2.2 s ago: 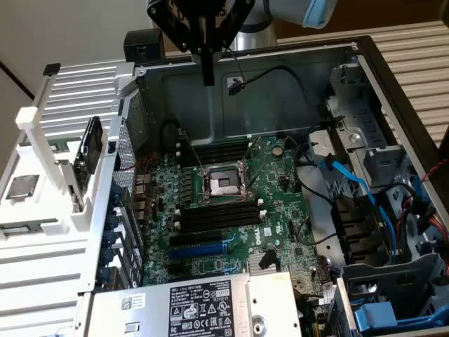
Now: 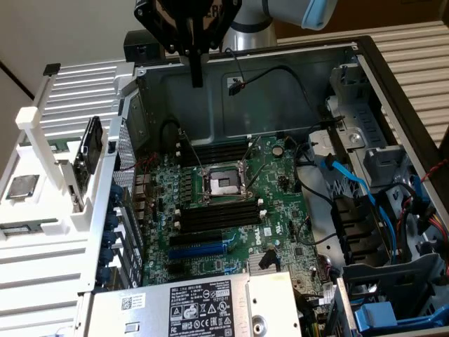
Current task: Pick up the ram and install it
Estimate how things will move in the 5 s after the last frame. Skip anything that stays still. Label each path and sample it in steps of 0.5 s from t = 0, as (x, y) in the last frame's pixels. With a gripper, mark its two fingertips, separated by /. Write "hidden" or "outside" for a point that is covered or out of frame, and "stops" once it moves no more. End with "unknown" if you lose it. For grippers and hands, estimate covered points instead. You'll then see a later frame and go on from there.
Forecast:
black robot gripper: (195, 87)/(201, 86) (180, 89)/(185, 88) (163, 91)/(169, 90) (147, 93)/(152, 92) (130, 95)/(135, 94) (113, 97)/(118, 96) (95, 99)/(101, 98) (78, 101)/(84, 100) (61, 103)/(66, 103) (43, 106)/(48, 105) (25, 108)/(30, 108)

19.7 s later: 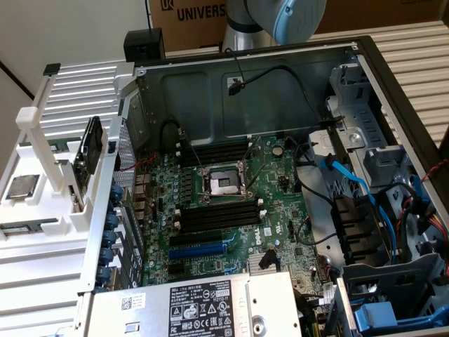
black robot gripper: outside outside outside outside outside outside outside outside (1, 201)/(3, 197) (5, 206)/(7, 201) (10, 208)/(12, 203)

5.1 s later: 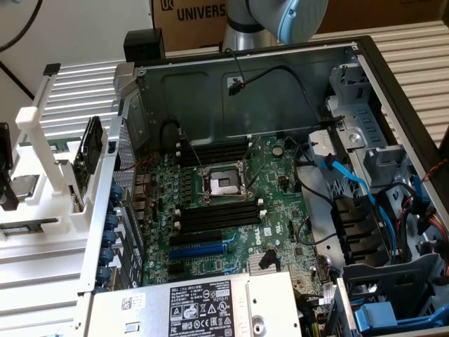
black robot gripper: (11, 209)/(13, 204) (11, 209)/(13, 204) (11, 209)/(13, 203) (10, 212)/(14, 201) (12, 215)/(16, 204) (14, 219)/(19, 207) (16, 221)/(21, 209) (18, 223)/(23, 211) (20, 225)/(25, 213) (22, 227)/(27, 215) (25, 229)/(29, 217)

